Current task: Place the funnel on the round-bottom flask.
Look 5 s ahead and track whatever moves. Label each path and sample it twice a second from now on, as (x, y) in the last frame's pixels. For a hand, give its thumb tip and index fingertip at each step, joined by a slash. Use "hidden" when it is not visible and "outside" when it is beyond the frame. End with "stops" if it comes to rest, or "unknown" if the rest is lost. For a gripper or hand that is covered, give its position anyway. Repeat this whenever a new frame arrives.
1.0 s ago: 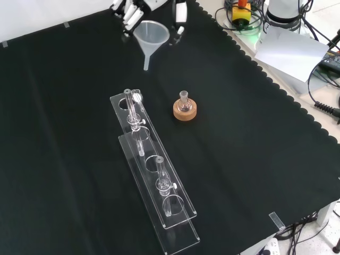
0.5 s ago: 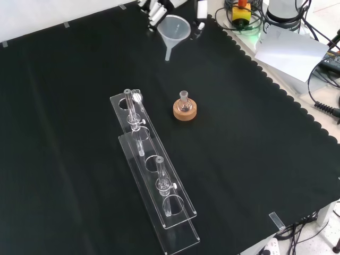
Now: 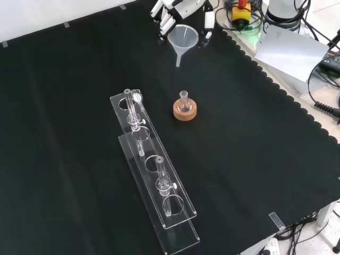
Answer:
translucent plastic funnel: (183, 40) (185, 50) (185, 57) (186, 64) (186, 68) (185, 70) (184, 72) (184, 74) (184, 77) (183, 80) (183, 81)
white robot hand: (201, 46)/(162, 42) (202, 56)/(165, 53) (203, 63)/(166, 59) (203, 69)/(167, 66) (203, 72)/(167, 70) (202, 75)/(167, 72) (201, 77)/(166, 75) (201, 79)/(167, 77) (201, 82)/(166, 81) (201, 82)/(165, 84) (204, 81)/(163, 84)

